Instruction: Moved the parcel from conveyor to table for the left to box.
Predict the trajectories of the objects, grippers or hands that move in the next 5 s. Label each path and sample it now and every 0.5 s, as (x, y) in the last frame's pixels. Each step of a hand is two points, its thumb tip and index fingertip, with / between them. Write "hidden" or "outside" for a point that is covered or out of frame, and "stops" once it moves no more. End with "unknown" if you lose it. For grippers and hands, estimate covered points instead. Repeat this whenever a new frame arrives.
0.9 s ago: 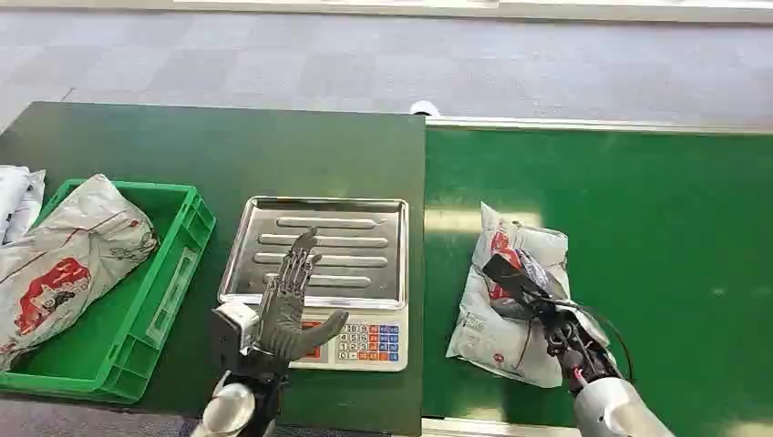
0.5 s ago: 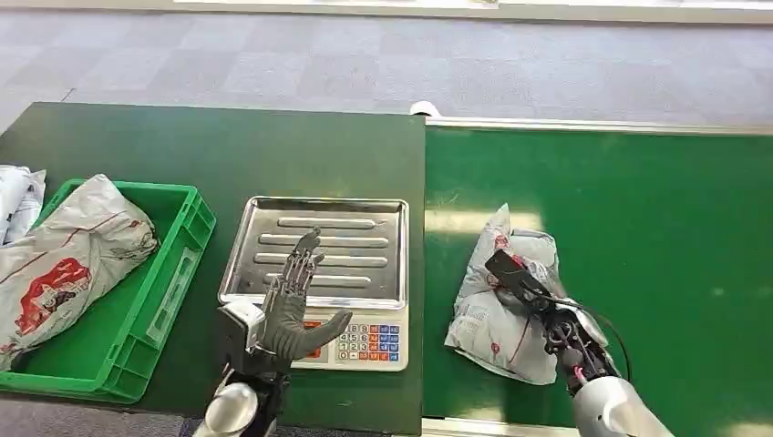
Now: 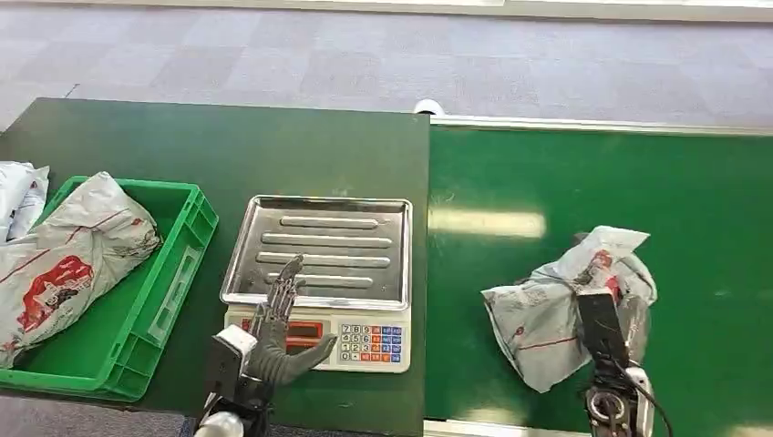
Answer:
grey parcel bag with red print: (570, 307) (633, 285) (490, 212) (403, 223) (372, 235) (352, 243) stops
left robot hand: (333, 338)/(300, 257) (308, 326)/(262, 252) (268, 272)/(202, 199) (213, 242)/(122, 177) (182, 239)/(81, 183) (170, 238)/(65, 185) (183, 239)/(85, 181) (245, 235)/(170, 155) (308, 232)/(261, 140) (336, 240)/(331, 167) (349, 250)/(363, 207)
right robot hand: (582, 293)/(586, 237) (638, 280)/(644, 201) (494, 193)/(483, 134) (397, 196)/(400, 152) (361, 208)/(367, 162) (341, 215)/(351, 160) (345, 216)/(363, 142) (384, 171)/(436, 83) (460, 175)/(565, 85) (545, 247)/(689, 181) (578, 286)/(723, 230)

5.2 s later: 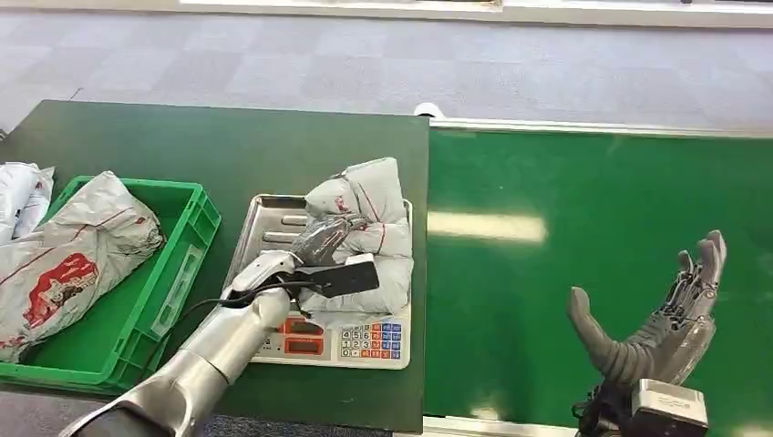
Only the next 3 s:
grey parcel bag with red print: (356, 245) (350, 247) (339, 246) (155, 180) (35, 197) (36, 226) (55, 237)
white parcel bag: hidden hidden (771, 307) (770, 306) (767, 303) (762, 300) (757, 299)
left robot hand: (353, 254)/(365, 222) (348, 250)/(351, 218) (335, 244)/(331, 212) (136, 183)/(115, 156) (11, 208)/(2, 178) (17, 230)/(4, 193) outside
right robot hand: (576, 289)/(716, 232) (580, 287)/(719, 232) (583, 289)/(722, 234) (596, 305)/(735, 256) (596, 307)/(730, 262) (589, 302)/(716, 260) (587, 303)/(711, 263)

